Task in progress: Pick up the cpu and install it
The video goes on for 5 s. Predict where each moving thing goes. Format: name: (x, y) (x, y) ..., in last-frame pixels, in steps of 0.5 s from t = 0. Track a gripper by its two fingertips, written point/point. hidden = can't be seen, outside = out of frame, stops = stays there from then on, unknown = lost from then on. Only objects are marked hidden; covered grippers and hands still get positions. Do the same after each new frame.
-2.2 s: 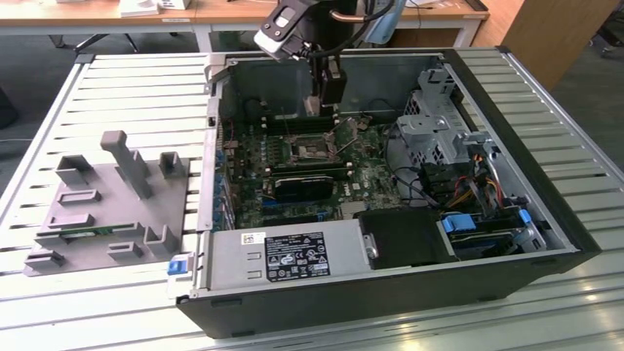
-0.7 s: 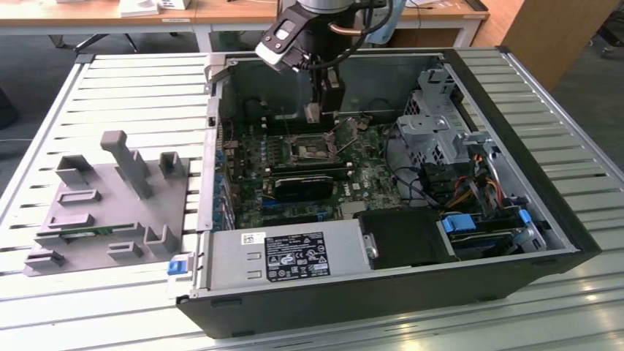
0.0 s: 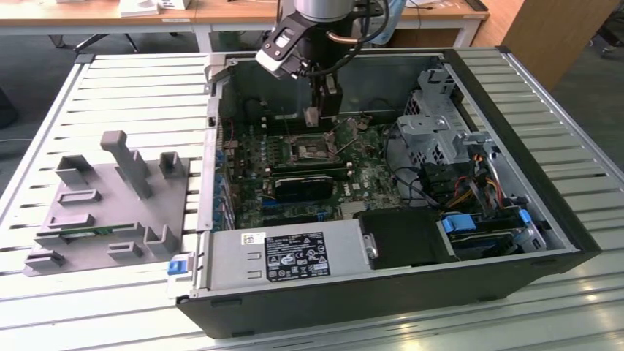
silver square CPU: (319, 116) (319, 118) (318, 121) (318, 124) (317, 126) (316, 127) (315, 129) (315, 132) (314, 134) stops
gripper: (323, 136)/(318, 118) (323, 138)/(317, 121) (322, 141)/(317, 124) (322, 144)/(317, 127) (321, 147)/(316, 130) (320, 148)/(315, 131) (318, 149)/(314, 132) (318, 151)/(313, 135) (317, 154)/(313, 137) stops

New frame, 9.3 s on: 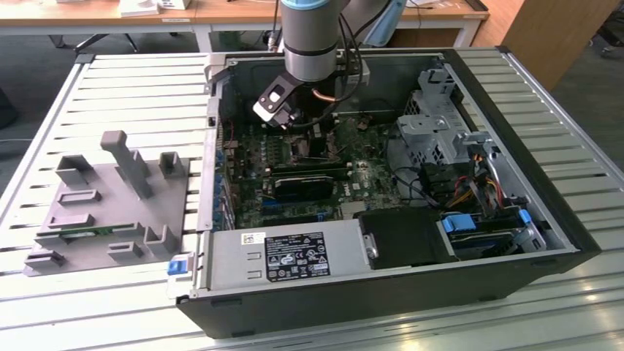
gripper: (314, 166)/(310, 150) (314, 167)/(310, 148) (314, 167)/(310, 148) (314, 167)/(310, 148) (315, 167)/(310, 148) (315, 165)/(310, 146) (314, 162)/(311, 148) (313, 158)/(312, 151) (313, 154)/(313, 153) stops

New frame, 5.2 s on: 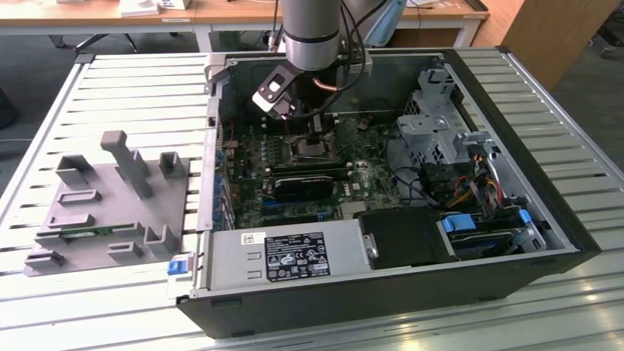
gripper: (313, 152)/(313, 152) (313, 151)/(313, 151) (313, 150)/(313, 150) (313, 149)/(313, 149) (313, 148)/(313, 148) (313, 148)/(313, 147) (313, 146)/(313, 146) (313, 142)/(313, 141) (314, 135)/(314, 135) stops

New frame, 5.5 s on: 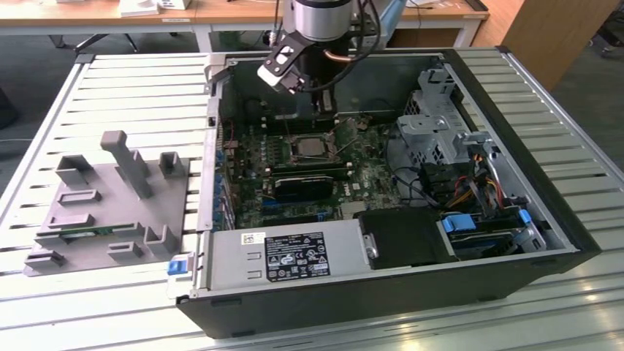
gripper: (322, 136)/(321, 136) (329, 135)/(329, 135) (334, 135)/(334, 135) (335, 134)/(335, 134) (344, 133)/(344, 133) (350, 131)/(350, 130) (353, 130)/(353, 130) (356, 130)/(356, 130) (360, 130)/(359, 129) stops

